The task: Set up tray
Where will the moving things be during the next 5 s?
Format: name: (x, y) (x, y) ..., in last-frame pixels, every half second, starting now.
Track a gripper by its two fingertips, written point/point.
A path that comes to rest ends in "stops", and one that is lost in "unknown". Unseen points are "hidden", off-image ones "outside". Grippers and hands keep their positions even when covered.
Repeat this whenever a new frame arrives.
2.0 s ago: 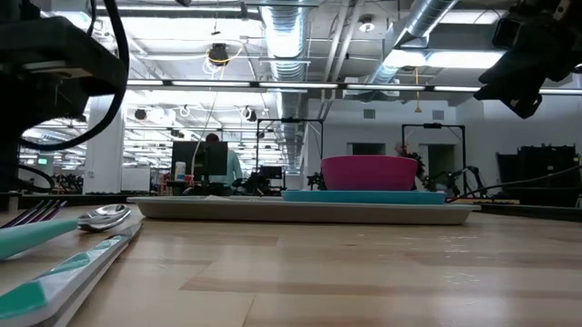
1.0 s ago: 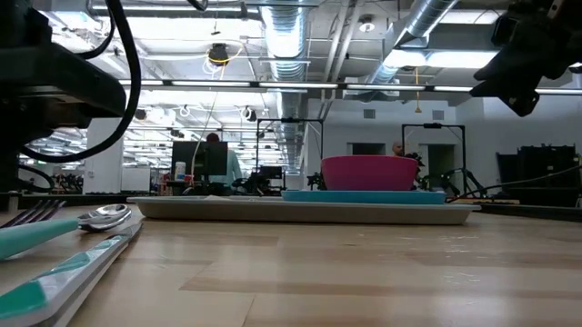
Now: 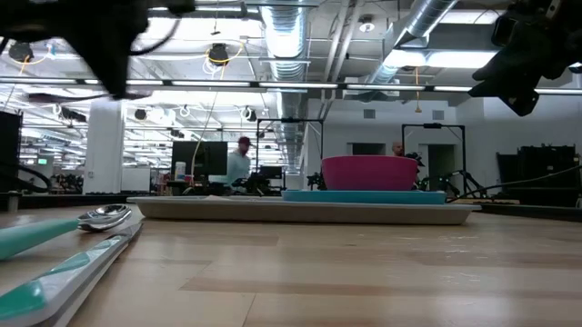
metal fork: (89, 96) (198, 115) (213, 171) (210, 188) (209, 197) stops
spoon with mint green handle: (53, 231) (53, 231) (53, 231) (53, 231) (53, 231) (53, 231) (53, 231) (53, 231) (53, 231) (53, 231) (60, 210)
robot's left gripper: (122, 102)/(122, 102) (205, 130)/(205, 130) (219, 171)/(219, 171) (211, 196)/(211, 196) (207, 196)/(212, 196) (225, 138)/(232, 136) (176, 72)/(187, 66) (48, 127)/(82, 116) (45, 191)/(91, 182) (28, 228)/(76, 222) (15, 264)/(61, 259)

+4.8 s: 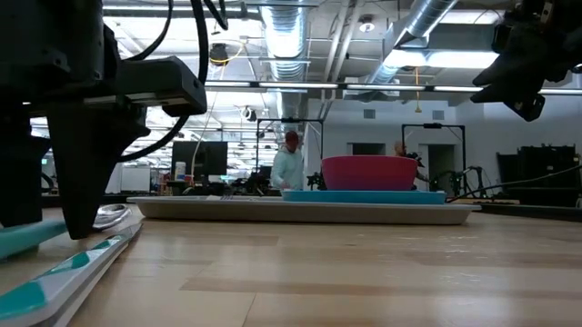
spoon with mint green handle: (53, 231) (70, 179) (138, 151) (221, 150) (226, 189) (224, 197) stops
robot's left gripper: (16, 269)/(67, 262) (43, 246)/(52, 245) (191, 119)/(195, 117) (228, 146)/(231, 145) (234, 194)/(236, 194) (225, 206)/(228, 206) (224, 201)/(237, 199) (247, 117)/(262, 111) (220, 75)/(249, 61) (188, 135)/(241, 115) (126, 115)/(181, 106)

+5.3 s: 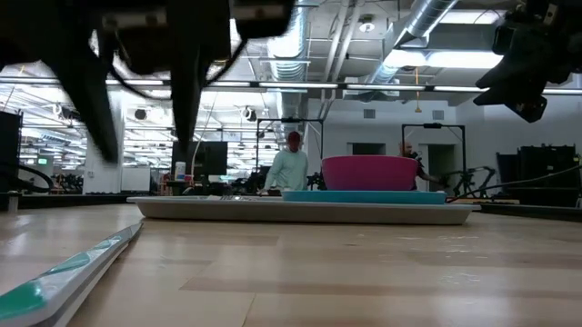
knife with green and white handle: (69, 275) (69, 275) (69, 275) (82, 268) (113, 249) (145, 231) (175, 213) (204, 197) (232, 181) (243, 182) (240, 194)
robot's left gripper: (120, 164)/(182, 153) (25, 235)/(114, 225) (65, 255)/(142, 245) (47, 301)/(132, 290) (86, 297)/(105, 295) (128, 289)/(133, 289) (190, 159)/(192, 159) (247, 143)/(248, 143) (259, 156)/(260, 156) (248, 195)/(249, 195) (247, 199)/(248, 199)

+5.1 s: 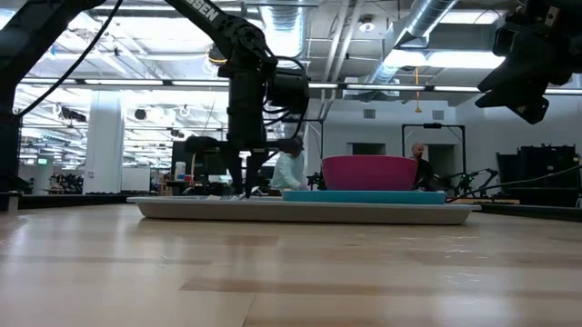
robot's left gripper: (245, 199)/(247, 199) (233, 197)/(247, 198) (277, 100)/(290, 94) outside outside outside outside outside outside outside (138, 44)/(126, 32)
robot's right gripper: (480, 92)/(478, 105) (480, 92)/(478, 105) (489, 22)/(478, 39) outside/(483, 4) (499, 9)/(482, 24) (499, 58)/(482, 70) stops

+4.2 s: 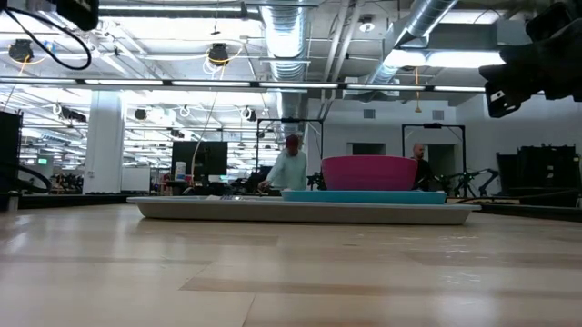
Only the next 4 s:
robot's left gripper: outside outside (143, 63)/(133, 54) (147, 71)/(137, 64) stops

